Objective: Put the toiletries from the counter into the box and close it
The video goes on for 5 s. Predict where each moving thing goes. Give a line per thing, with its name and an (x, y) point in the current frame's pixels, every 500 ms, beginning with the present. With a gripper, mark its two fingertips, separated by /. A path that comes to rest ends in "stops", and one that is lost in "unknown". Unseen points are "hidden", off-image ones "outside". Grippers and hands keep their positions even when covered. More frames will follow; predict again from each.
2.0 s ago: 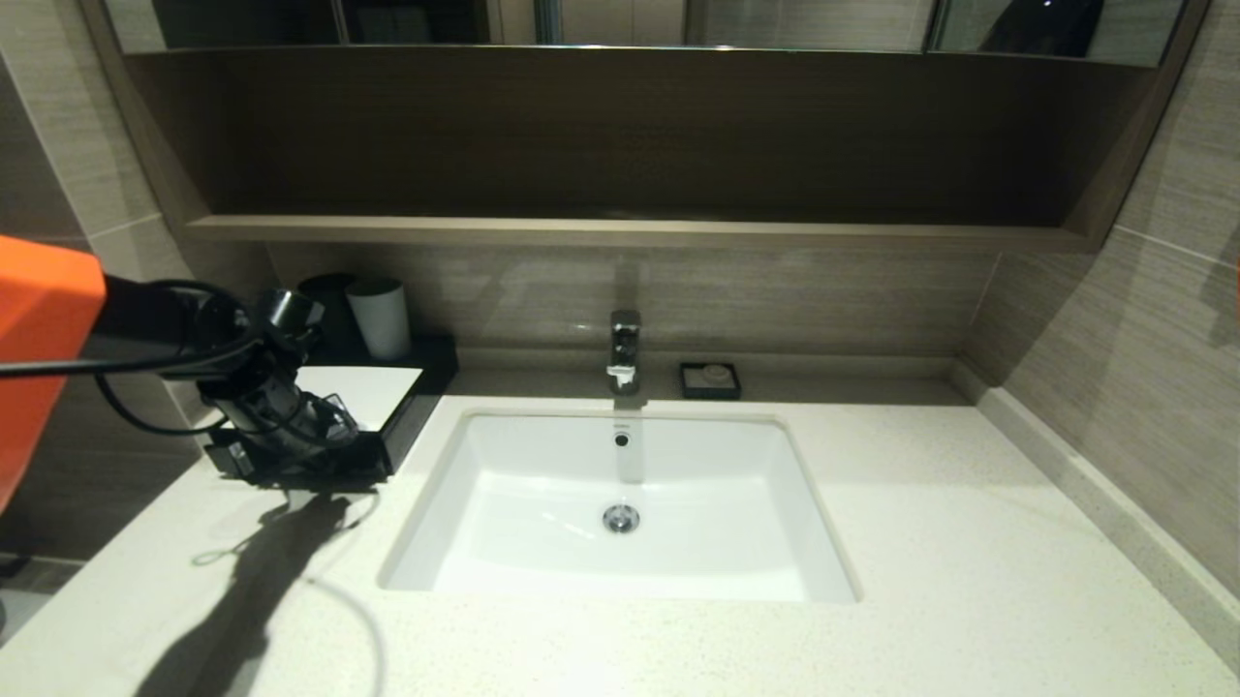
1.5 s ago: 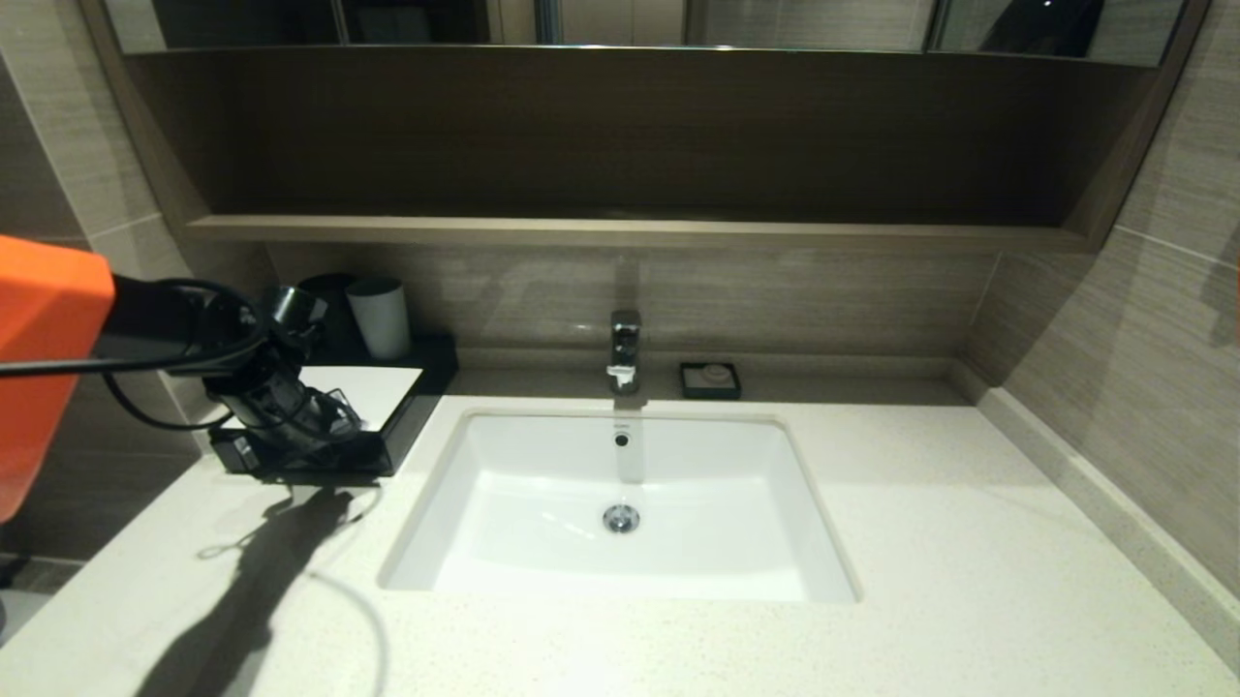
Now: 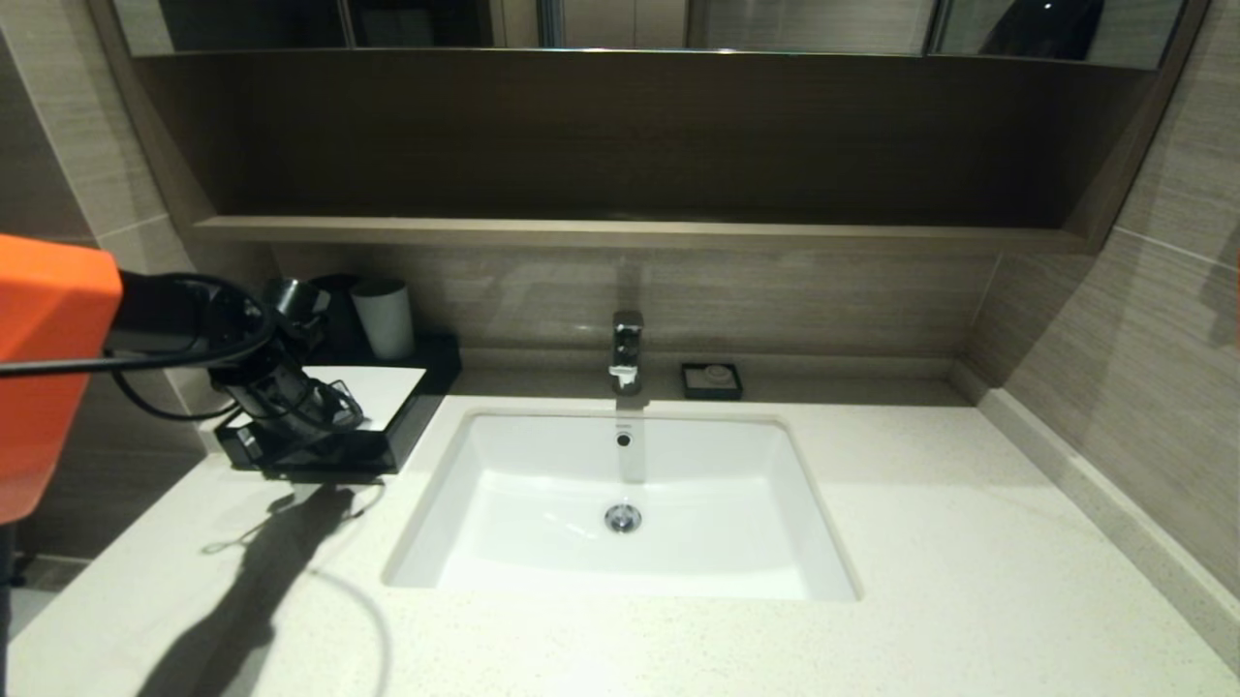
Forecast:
robot's left gripper: (331, 447)/(333, 446) (327, 442)/(330, 441) (302, 461)/(304, 460) (268, 469)/(271, 468) (241, 443)/(244, 442) (179, 473)/(183, 472) outside/(4, 545) outside outside outside outside

